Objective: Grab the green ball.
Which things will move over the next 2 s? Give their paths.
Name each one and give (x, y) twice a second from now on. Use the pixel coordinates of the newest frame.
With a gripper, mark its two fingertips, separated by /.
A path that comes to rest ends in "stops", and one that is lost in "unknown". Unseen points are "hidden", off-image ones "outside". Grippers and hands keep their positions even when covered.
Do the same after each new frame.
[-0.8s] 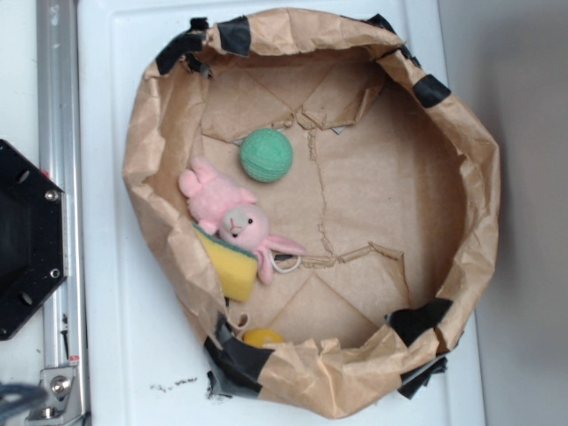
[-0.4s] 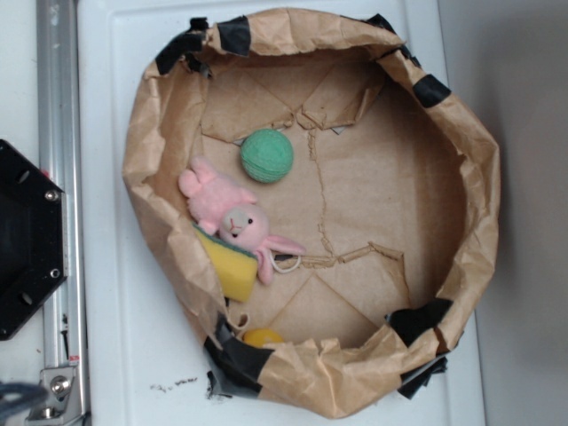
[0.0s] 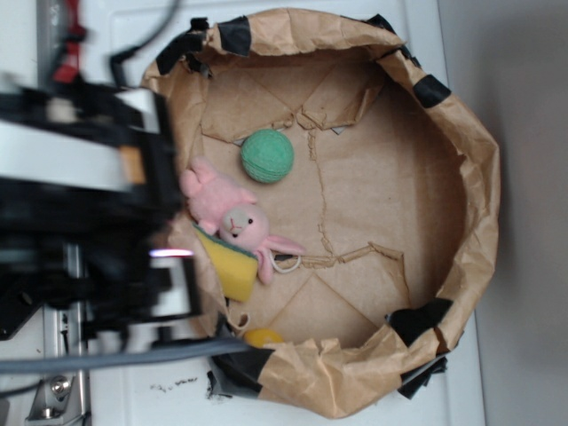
green ball: (266, 155) hidden (267, 138) hidden hidden
robot's right gripper: (165, 155)/(174, 270) (261, 147)/(272, 235) (281, 129)/(293, 203) (283, 128)/(289, 174) (286, 133)/(289, 165)

